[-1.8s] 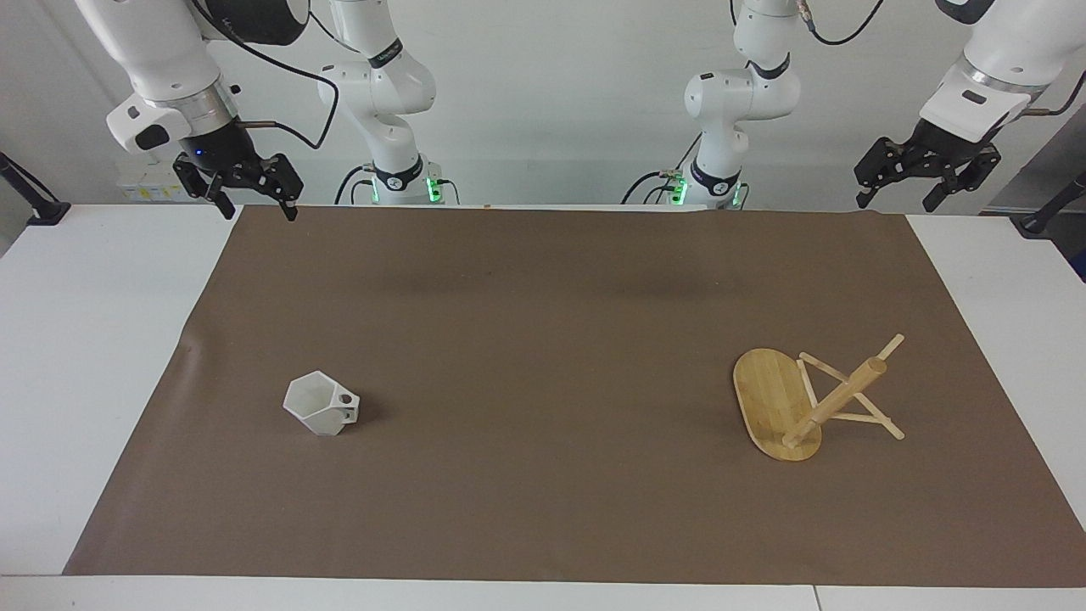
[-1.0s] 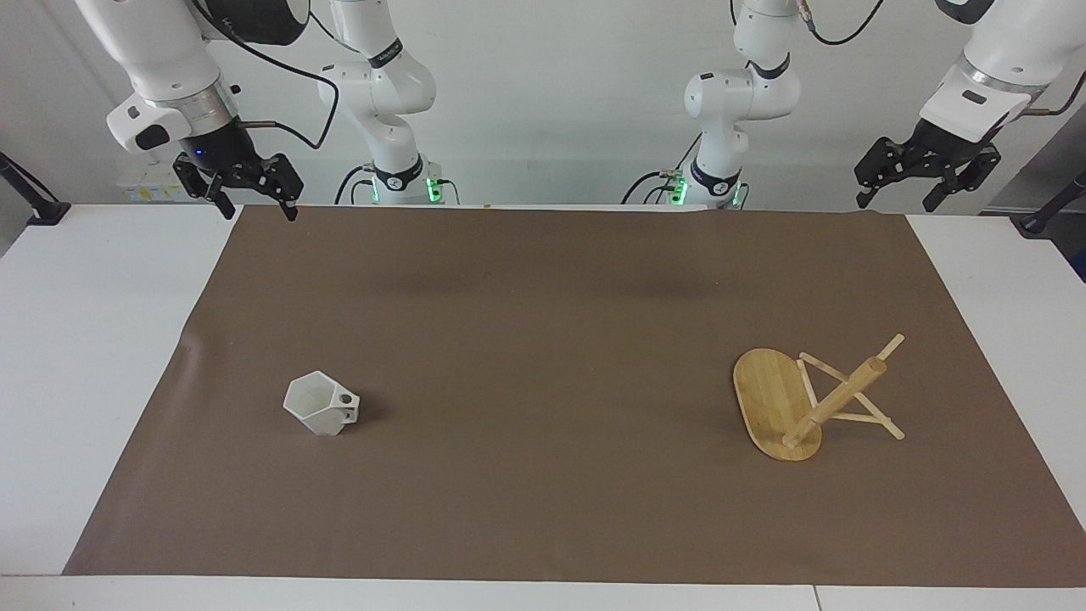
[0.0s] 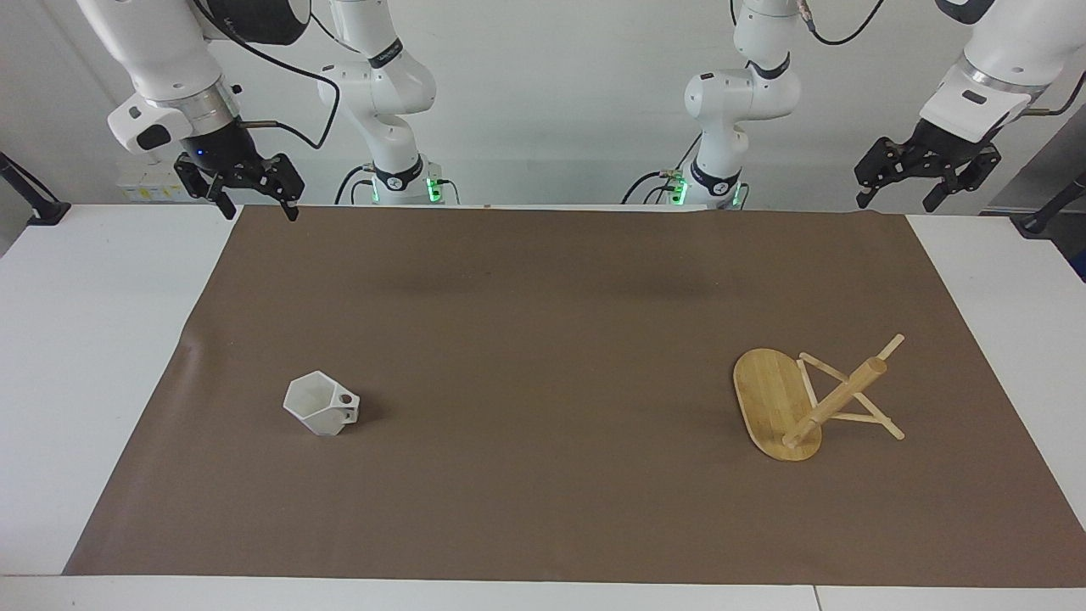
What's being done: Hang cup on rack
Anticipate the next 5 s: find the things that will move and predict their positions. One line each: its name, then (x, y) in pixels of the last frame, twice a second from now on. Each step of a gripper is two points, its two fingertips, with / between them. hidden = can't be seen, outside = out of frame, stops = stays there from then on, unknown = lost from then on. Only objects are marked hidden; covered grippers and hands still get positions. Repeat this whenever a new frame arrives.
robot's right gripper: (234, 216)/(292, 217) (234, 215)/(292, 217) (234, 215)/(292, 217) (234, 215)/(292, 217) (233, 253)/(290, 254) (235, 312)/(291, 315) (251, 363)/(303, 366) (260, 382)/(310, 385) (266, 392)/(313, 397) (274, 400)/(314, 402) (295, 403)/(298, 403)

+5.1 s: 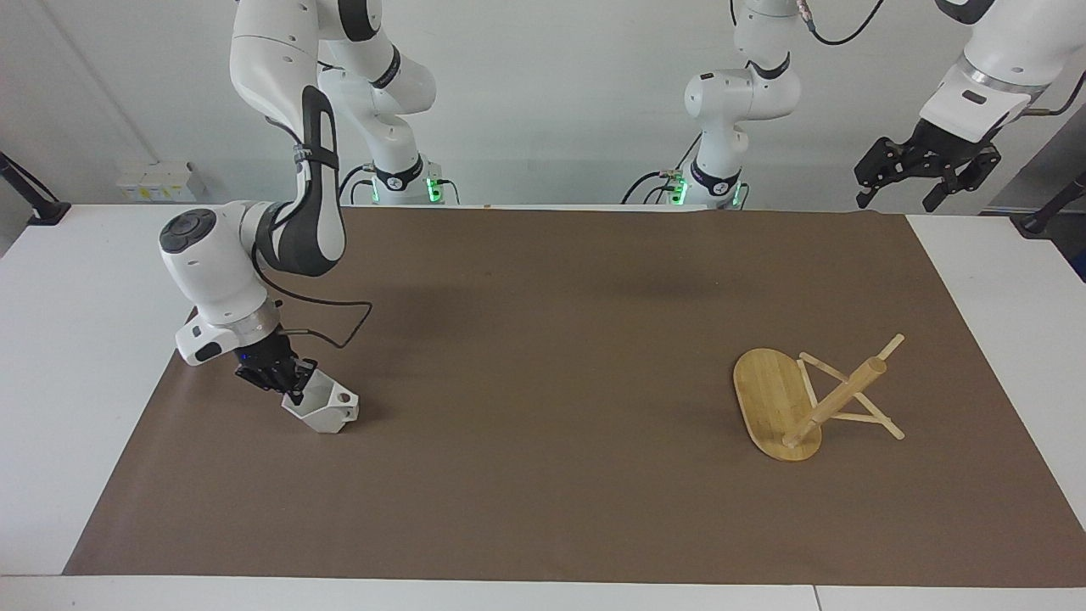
white hexagonal cup: (321, 401) (330, 362) (408, 277) (500, 224) (599, 186) (667, 197) (690, 212) (702, 204) (708, 201) stops
robot's left gripper: (866, 202)/(929, 205) (866, 202)/(929, 205) (866, 202)/(929, 205) (866, 202)/(929, 205) (868, 201)/(931, 204) (848, 191)/(910, 215) (824, 181)/(876, 222) (790, 192)/(830, 238) (734, 188)/(767, 233) (726, 179)/(758, 222) (720, 193)/(754, 234)
robot's right gripper: (296, 402)/(298, 402) (304, 365)/(306, 364) (368, 278)/(370, 278) (466, 233)/(468, 232) (576, 203)/(577, 202) (637, 214)/(638, 212) (660, 231)/(662, 230) (668, 225)/(670, 223) (680, 217)/(682, 216) stops

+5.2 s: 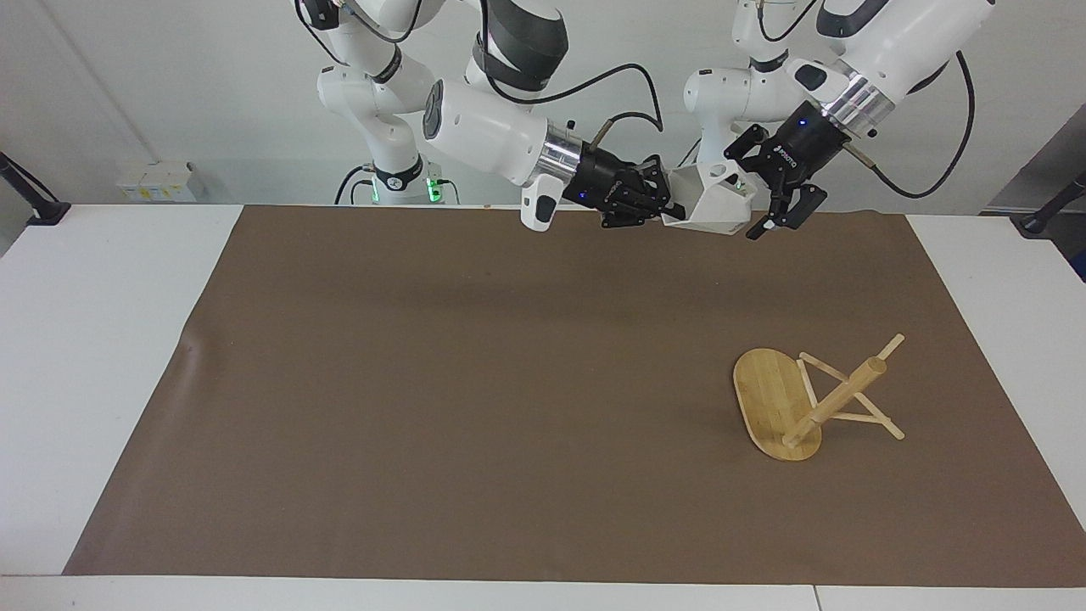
white hexagonal cup: (709, 199) (709, 198) (709, 197) (709, 196) (706, 194) (712, 203) (723, 217) (734, 254) (745, 289) (746, 320) (754, 344)
robot's left gripper: (717, 194)/(751, 236) (702, 196)/(735, 239) (704, 205)/(728, 236) (701, 204)/(726, 235) (699, 203)/(724, 234) (696, 205)/(723, 237) (713, 218)/(744, 248) (727, 254)/(764, 279) (737, 279)/(777, 299) (729, 309)/(769, 325) (729, 331)/(769, 344)
robot's right gripper: (681, 216)/(683, 215) (681, 217)/(683, 215) (681, 216)/(682, 215) (678, 220)/(686, 213) (661, 229)/(694, 199) (647, 238)/(688, 202) (589, 272)/(627, 241) (485, 304)/(535, 282) (371, 333)/(427, 320) (284, 334)/(340, 332) (245, 319)/(302, 321)

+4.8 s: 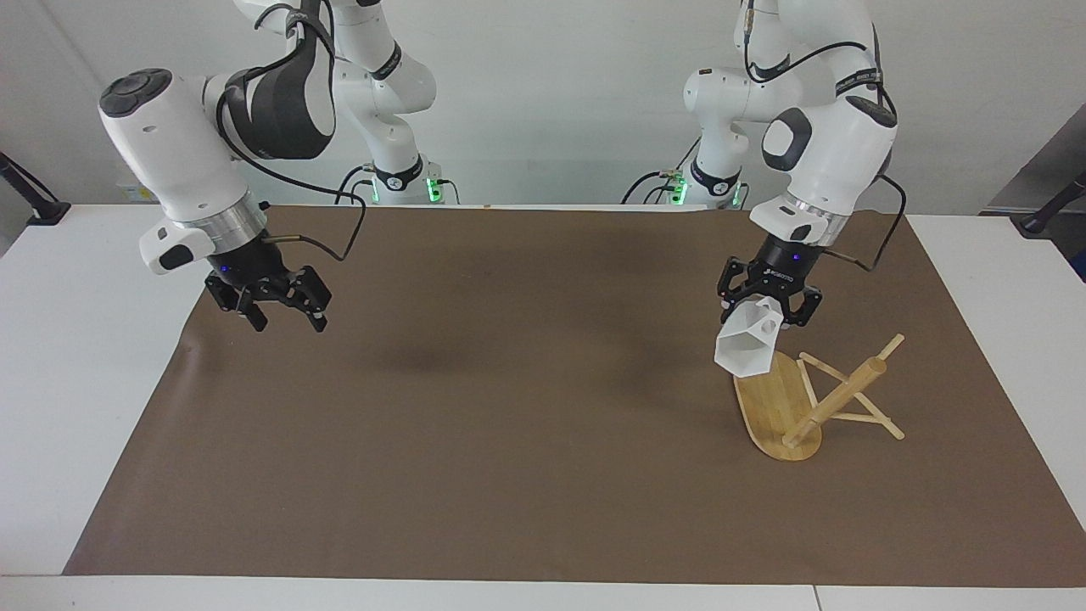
white hexagonal cup: (748, 338) (760, 352) (771, 365) (785, 371) (795, 374) (802, 376) (808, 379) (809, 393) stops
robot's left gripper: (727, 323)/(766, 338) (731, 339)/(770, 350) (736, 351)/(775, 361) (752, 358)/(790, 365) (759, 362)/(796, 368) (761, 364)/(796, 367) (767, 368)/(799, 369) (764, 364)/(807, 366) (772, 340)/(819, 344) (801, 278)/(856, 281) (814, 246)/(875, 247)
robot's right gripper: (265, 327)/(320, 327) (231, 299)/(288, 301) (225, 253)/(282, 255) (220, 230)/(278, 231) (220, 228)/(278, 230) (234, 235)/(291, 236) stops

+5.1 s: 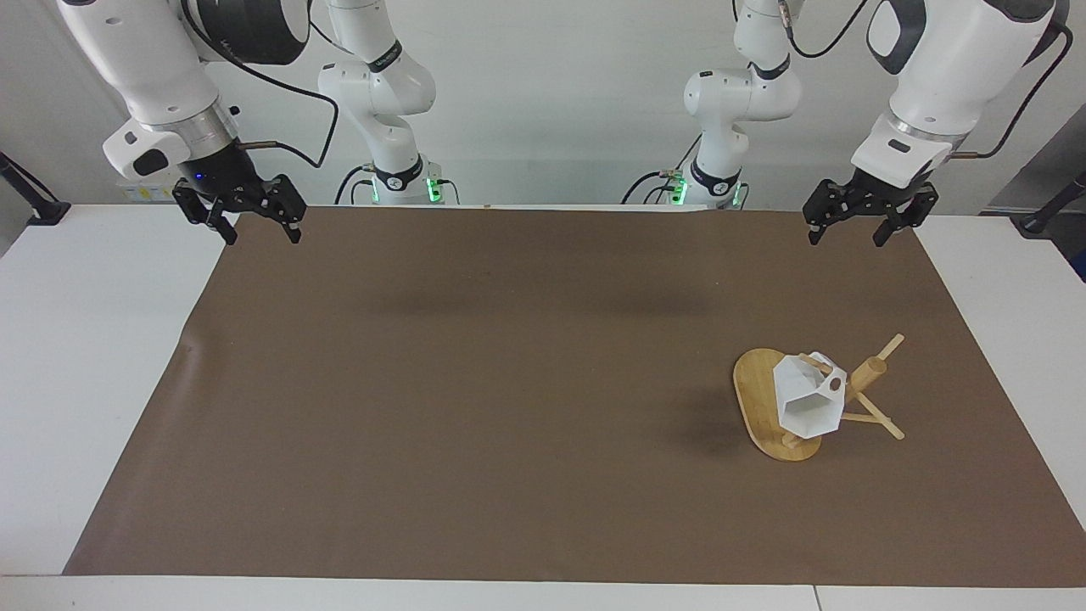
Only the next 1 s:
robot's left gripper: (816, 241)/(877, 242) (823, 220)/(885, 220) (823, 217)/(885, 218)

